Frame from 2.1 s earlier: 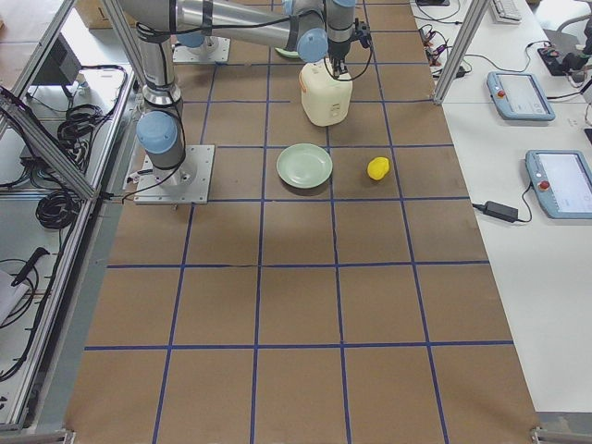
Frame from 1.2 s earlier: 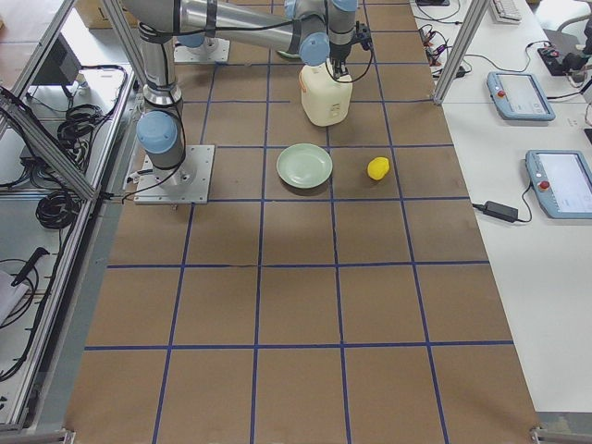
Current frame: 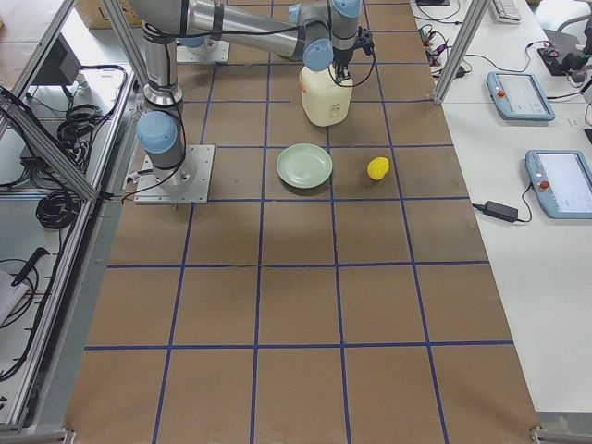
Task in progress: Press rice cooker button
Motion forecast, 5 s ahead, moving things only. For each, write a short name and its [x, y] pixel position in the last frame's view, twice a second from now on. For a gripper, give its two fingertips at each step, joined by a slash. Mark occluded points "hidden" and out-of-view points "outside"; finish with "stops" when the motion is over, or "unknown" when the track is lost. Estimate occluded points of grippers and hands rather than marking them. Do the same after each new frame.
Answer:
cream rice cooker lid: [327, 74] [326, 73] [322, 68] [318, 62] [317, 52] [315, 45] stops
black robot gripper: [339, 82]/[340, 81] [339, 82]/[341, 81] [340, 76]/[342, 75] [340, 70]/[343, 69] [348, 76]/[350, 76] [353, 82]/[355, 81] [351, 84]/[354, 84] [350, 84]/[352, 84] [348, 80]/[350, 80] [342, 82]/[344, 82] [335, 84]/[337, 84]

